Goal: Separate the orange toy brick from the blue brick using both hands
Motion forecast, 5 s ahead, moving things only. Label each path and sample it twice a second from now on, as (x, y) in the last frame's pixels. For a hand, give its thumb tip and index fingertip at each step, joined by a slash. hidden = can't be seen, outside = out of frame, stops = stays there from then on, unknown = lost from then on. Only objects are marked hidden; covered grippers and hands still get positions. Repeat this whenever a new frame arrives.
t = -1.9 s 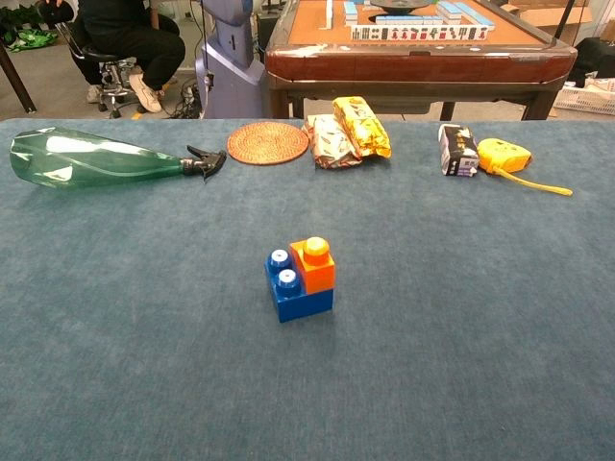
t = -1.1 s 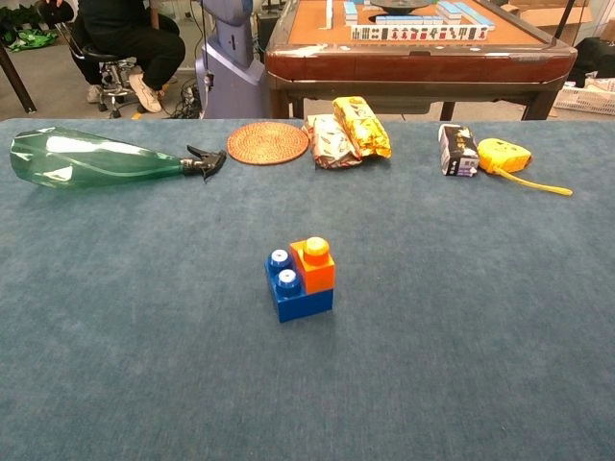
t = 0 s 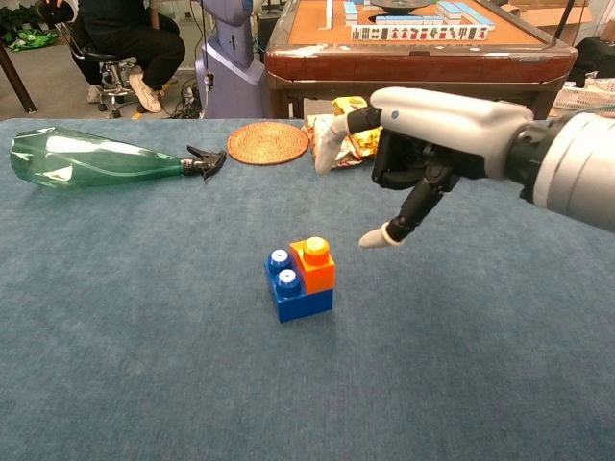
blue toy brick: (299, 286) (299, 286) (299, 286) (299, 286) (305, 283) (317, 276) (334, 269) (348, 267) stops
orange toy brick: (313, 265) (313, 265) (313, 265) (314, 264) (320, 257) (330, 244) (337, 232) stops
right robot hand: (362, 242)/(321, 171) (322, 271)/(282, 203) (294, 270)/(258, 206) (289, 276)/(255, 215) (306, 275)/(276, 215) (332, 262)/(304, 204) (356, 245)/(331, 191) (366, 233)/(344, 184) (368, 235)/(348, 197) (360, 234)/(343, 201) (350, 237)/(339, 210)

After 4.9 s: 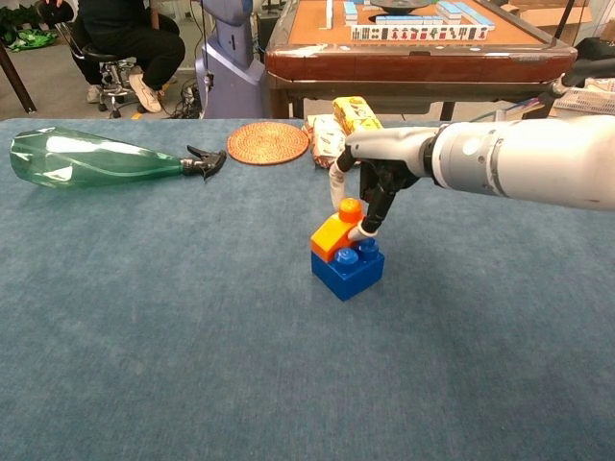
blue toy brick: (347, 266) (344, 269) (346, 214) (365, 115) (338, 95) (308, 85) (278, 91) (262, 100) (254, 105) (246, 106) (246, 133)
orange toy brick: (338, 230) (337, 232) (343, 173) (369, 67) (344, 44) (314, 32) (284, 38) (268, 47) (264, 54) (269, 55) (297, 70)
left robot hand: outside outside outside (71, 185)/(95, 98) (168, 139)/(173, 75) (236, 111)/(228, 62) (252, 114)/(238, 71) (252, 124)/(232, 84) (249, 124)/(226, 85) (242, 121)/(219, 82) (240, 148)/(221, 108)
right robot hand: (351, 236)/(338, 208) (348, 240)/(341, 214) (354, 182)/(348, 153) (381, 78)/(376, 44) (355, 56)/(356, 18) (324, 44)/(331, 3) (292, 50)/(302, 6) (275, 58)/(285, 16) (271, 65)/(280, 29) (276, 65)/(284, 32) (305, 79)/(312, 46)

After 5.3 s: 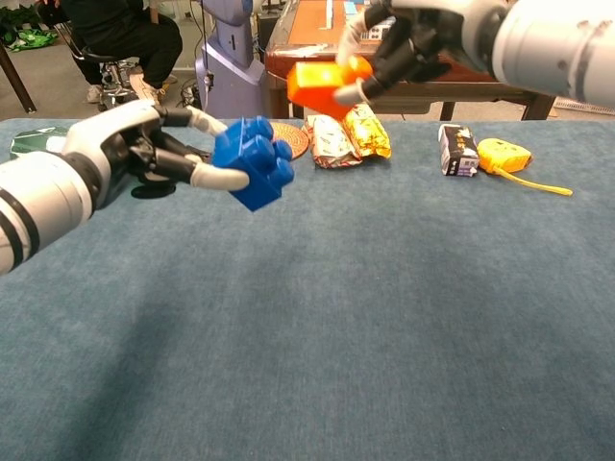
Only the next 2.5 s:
blue toy brick: (253, 163) (239, 209) (212, 229) stops
orange toy brick: (328, 86) (407, 170) (452, 197) stops
left robot hand: (245, 180)/(231, 135) (242, 219)/(239, 144) (184, 219)/(196, 114) (114, 209)/(134, 108) outside outside
right robot hand: (337, 96)/(342, 64) (401, 168)/(391, 112) (473, 179)/(444, 93) (554, 177)/(515, 105) outside outside

